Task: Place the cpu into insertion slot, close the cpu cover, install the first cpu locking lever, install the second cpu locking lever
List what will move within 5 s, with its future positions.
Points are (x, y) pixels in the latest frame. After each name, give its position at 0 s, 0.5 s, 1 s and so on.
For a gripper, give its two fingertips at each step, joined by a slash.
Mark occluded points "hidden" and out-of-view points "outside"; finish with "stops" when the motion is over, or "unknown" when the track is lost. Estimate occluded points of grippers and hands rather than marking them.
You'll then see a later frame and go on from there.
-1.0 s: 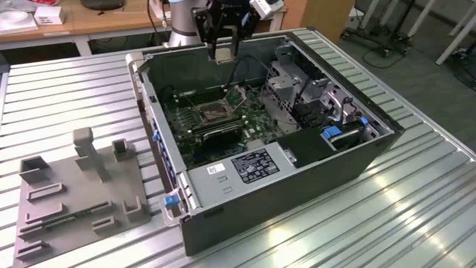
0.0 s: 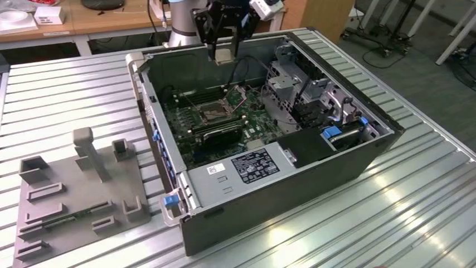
square silver CPU: (224, 56) (224, 57) (224, 58) (224, 59) (224, 60) (224, 61) (224, 63) stops
gripper: (232, 57)/(214, 60) (232, 57)/(214, 61) (232, 58)/(214, 61) (232, 58)/(214, 62) (232, 60)/(214, 63) (232, 62)/(213, 65) (232, 63)/(213, 66) stops

